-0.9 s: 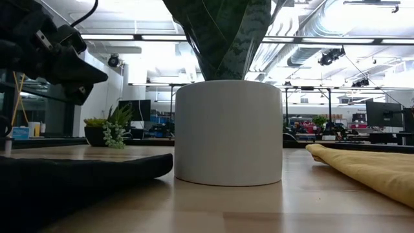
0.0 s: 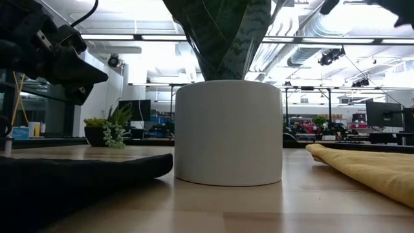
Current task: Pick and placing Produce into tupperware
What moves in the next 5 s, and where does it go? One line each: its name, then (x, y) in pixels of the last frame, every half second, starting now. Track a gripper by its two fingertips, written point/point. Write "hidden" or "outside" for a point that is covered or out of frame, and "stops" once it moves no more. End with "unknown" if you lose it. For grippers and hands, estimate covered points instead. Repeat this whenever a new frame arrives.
robot's right gripper: outside outside outside (327, 35)/(327, 35) (324, 59)/(324, 59) stops

